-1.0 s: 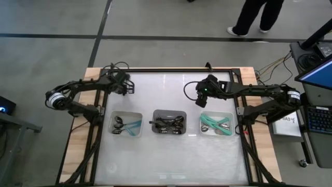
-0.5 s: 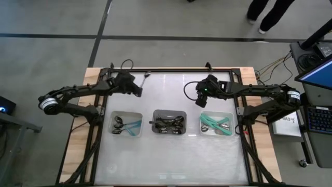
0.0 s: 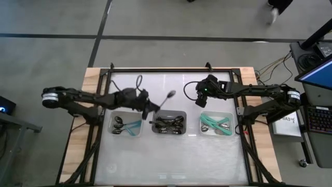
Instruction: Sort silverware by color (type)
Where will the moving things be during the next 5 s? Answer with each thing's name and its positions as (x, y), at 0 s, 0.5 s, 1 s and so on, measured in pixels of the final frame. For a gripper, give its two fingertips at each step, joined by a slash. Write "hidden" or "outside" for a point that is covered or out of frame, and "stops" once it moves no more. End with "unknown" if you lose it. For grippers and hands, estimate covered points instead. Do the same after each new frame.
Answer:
black-handled spoon: (165, 100) (169, 115) (171, 125) stops
robot's left gripper: (160, 107)/(160, 107) (166, 120)/(166, 121) (166, 124)/(166, 125) (165, 106)/(165, 108) (147, 97)/(148, 99) (138, 100)/(138, 101) (134, 102)/(134, 103) (131, 98)/(131, 99) (129, 96)/(130, 97) stops
robot's right gripper: (197, 92)/(199, 87) (197, 92)/(199, 87) (197, 91)/(199, 86) (197, 93)/(199, 88) (201, 96)/(203, 91) (204, 94)/(206, 89) (206, 89)/(209, 85) (206, 90)/(209, 85) (208, 87)/(212, 83) stops

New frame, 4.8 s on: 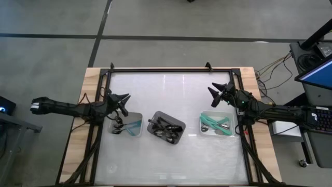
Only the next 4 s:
robot's left gripper: (129, 95)/(130, 96) (129, 93)/(130, 93) (126, 92)/(127, 92) stops

